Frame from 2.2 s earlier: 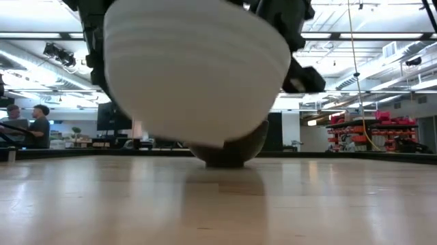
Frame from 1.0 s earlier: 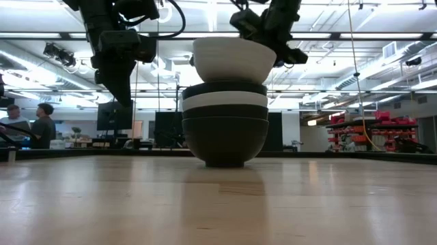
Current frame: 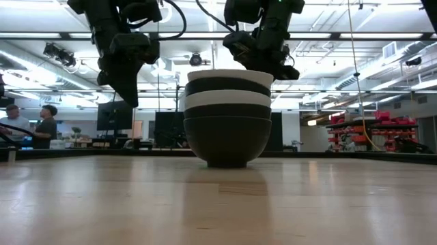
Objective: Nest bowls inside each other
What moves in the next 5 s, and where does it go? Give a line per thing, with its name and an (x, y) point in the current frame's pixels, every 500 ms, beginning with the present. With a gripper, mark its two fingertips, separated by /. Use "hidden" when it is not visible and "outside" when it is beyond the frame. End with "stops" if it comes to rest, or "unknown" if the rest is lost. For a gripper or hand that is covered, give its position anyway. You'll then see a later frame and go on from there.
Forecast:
robot's left gripper: (135, 107)/(135, 107) (135, 107)/(136, 107) (135, 107)/(135, 107) (136, 107)/(136, 107) (136, 107)/(137, 106) (174, 85)/(174, 84) (196, 57)/(196, 56) (200, 97)/(200, 96) (206, 52)/(208, 49) (170, 21)/(171, 19) (145, 7)/(146, 4)
robot's right gripper: (253, 98)/(254, 99) (251, 94)/(256, 97) (253, 68)/(258, 71) (249, 69)/(250, 69) (253, 91)/(253, 91) (244, 81)/(244, 81) (246, 69)/(246, 69) (248, 59)/(248, 59) (251, 39)/(251, 39) outside outside

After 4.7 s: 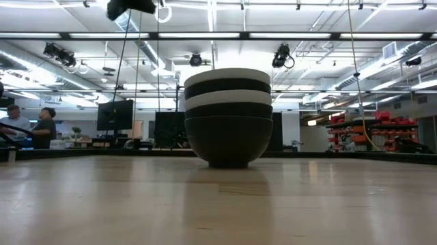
robot's left gripper: (156, 12)/(157, 10) (144, 5)/(144, 3) (143, 5)/(143, 3) outside outside outside outside outside outside outside outside

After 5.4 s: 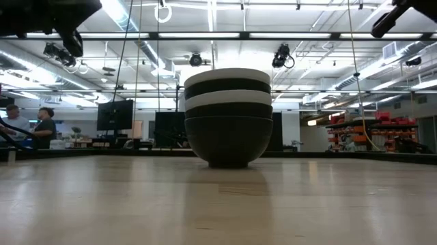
robot's left gripper: (101, 4)/(100, 1) (102, 8)/(101, 5) (101, 4)/(99, 1) (105, 34)/(104, 32) (106, 40)/(105, 38) (86, 9)/(83, 6) (85, 12)/(82, 10) (104, 39)/(101, 37) (113, 60)/(111, 58) stops
robot's right gripper: outside outside outside outside/(356, 0) (354, 10)/(353, 12) outside outside (354, 9)/(353, 10) (339, 38)/(338, 39) (338, 63)/(337, 63) (338, 65)/(338, 66)

